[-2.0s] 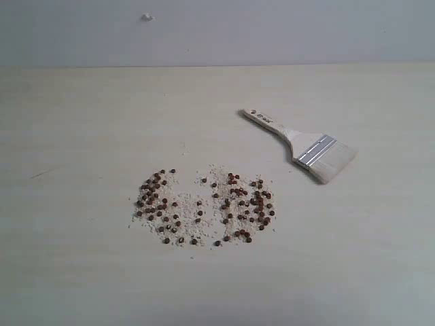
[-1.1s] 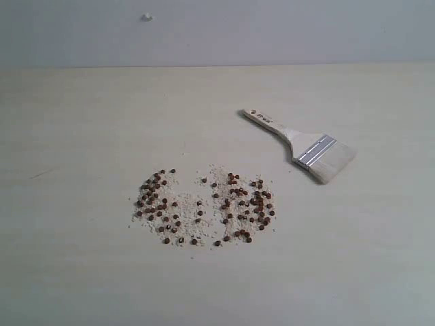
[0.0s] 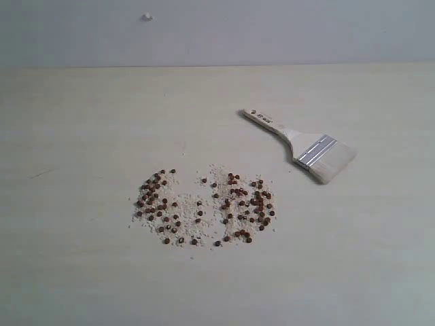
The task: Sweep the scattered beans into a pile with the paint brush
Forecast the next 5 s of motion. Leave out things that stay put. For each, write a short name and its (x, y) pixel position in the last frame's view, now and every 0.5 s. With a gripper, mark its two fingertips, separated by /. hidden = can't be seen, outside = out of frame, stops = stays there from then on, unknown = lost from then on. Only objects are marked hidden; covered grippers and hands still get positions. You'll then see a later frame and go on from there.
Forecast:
white paint brush: (307, 147) (307, 147) (307, 147) (307, 147) (307, 147) (307, 147) (308, 147) (309, 147) (309, 147) (313, 148) (319, 125)
robot's right gripper: outside outside (318, 53)/(343, 35) (390, 56)/(408, 25) (276, 99)/(296, 83) (272, 136)/(287, 119) (280, 144)/(295, 127) (282, 142)/(297, 127) (281, 144)/(296, 129) (290, 148)/(301, 136) (292, 137)/(303, 126)

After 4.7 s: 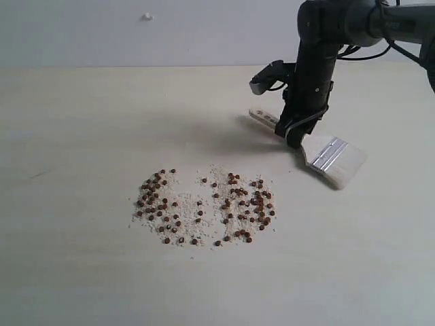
white paint brush: (316, 149) (322, 108) (327, 67) (353, 33) (387, 23) (386, 21) (351, 16) (310, 10) (285, 28) (275, 40) (273, 38)
robot's left gripper: outside outside outside outside outside outside outside outside/(34, 148) (135, 79)/(165, 141) (188, 42)/(231, 98) (220, 32)/(266, 82)
robot's right gripper: (292, 146)/(303, 134) (293, 119)/(307, 107) (304, 59)/(322, 46) (336, 1)/outside outside outside outside outside outside outside outside

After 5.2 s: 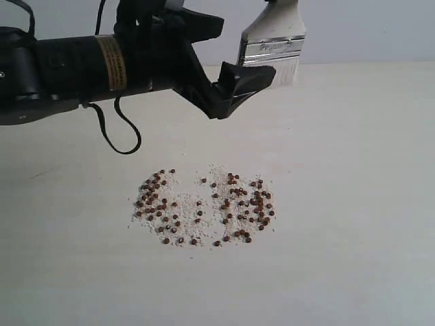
white paint brush: (273, 37) (273, 37) (272, 37) (272, 37) (260, 43) (241, 57) (209, 75) (173, 69) (151, 66) (163, 72) (175, 78)
robot's left gripper: (227, 27)/(274, 75) (249, 28)/(302, 70) (247, 23)/(302, 57) (268, 44)/(276, 49) (259, 62)/(267, 67) (228, 63)/(233, 67) (206, 85)/(207, 89) (151, 71)/(152, 73) (150, 78)/(152, 81) (162, 82)/(163, 86) (162, 82)/(163, 86)
robot's right gripper: outside outside outside outside outside outside (233, 3)/outside (228, 11)/outside (215, 52)/(230, 28) (213, 54)/(228, 31) (216, 16)/outside

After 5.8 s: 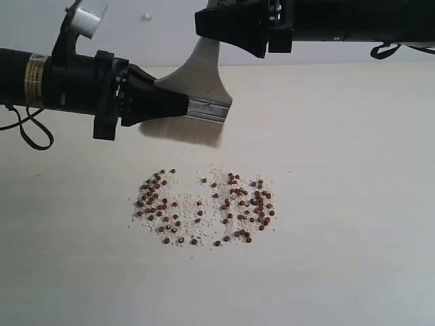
white paint brush: (194, 87) (195, 80) (197, 77) (204, 78) (209, 79) (209, 79) (209, 79) (210, 77) (214, 72) (223, 72) (228, 78)
robot's left gripper: (190, 101)/(190, 107) (191, 83)/(192, 89) (194, 89)/(196, 95) (207, 91)/(209, 97) (207, 91)/(209, 97) (207, 91)/(209, 97) (207, 91)/(209, 97) (207, 87)/(209, 93) (211, 83)/(213, 89) (227, 84)/(229, 90) (225, 78)/(231, 95)
robot's right gripper: (196, 24)/(210, 4) (195, 26)/(208, 12) (188, 30)/(200, 14) (190, 24)/(198, 15) (190, 24)/(198, 15) (196, 22)/(204, 12) (201, 20)/(208, 11) (202, 16)/(206, 12) (204, 12)/(208, 8) (205, 9)/(209, 5) (205, 13)/(207, 10)

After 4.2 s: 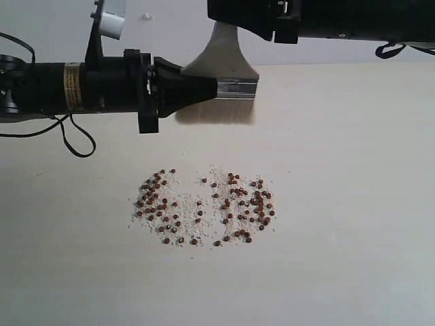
white paint brush: (220, 71) (226, 72) (230, 81) (302, 48) (372, 1) (367, 6) (350, 6) (334, 9) (319, 12) (311, 14) (311, 16)
robot's left gripper: (220, 83)/(222, 89) (227, 84)/(229, 90) (222, 66)/(237, 107) (199, 77)/(223, 120) (169, 53)/(169, 54) outside outside outside outside outside outside
robot's right gripper: (205, 10)/(209, 6) (205, 9)/(209, 5) (205, 18)/(207, 15) outside outside outside outside outside outside stops

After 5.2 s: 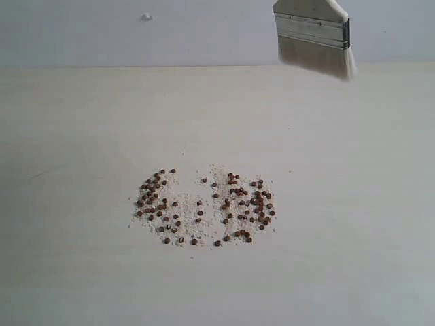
white paint brush: (311, 17) (328, 30) (372, 6) (368, 2) (336, 11) (335, 69) (381, 130) (348, 162) (303, 180) (284, 183) (271, 185)
robot's right gripper: outside outside outside outside outside (326, 4)/(335, 0) (361, 75)/(371, 72) (329, 114)/(338, 111) (287, 124)/(295, 121) (271, 130)/(279, 128) (247, 129)/(254, 128)

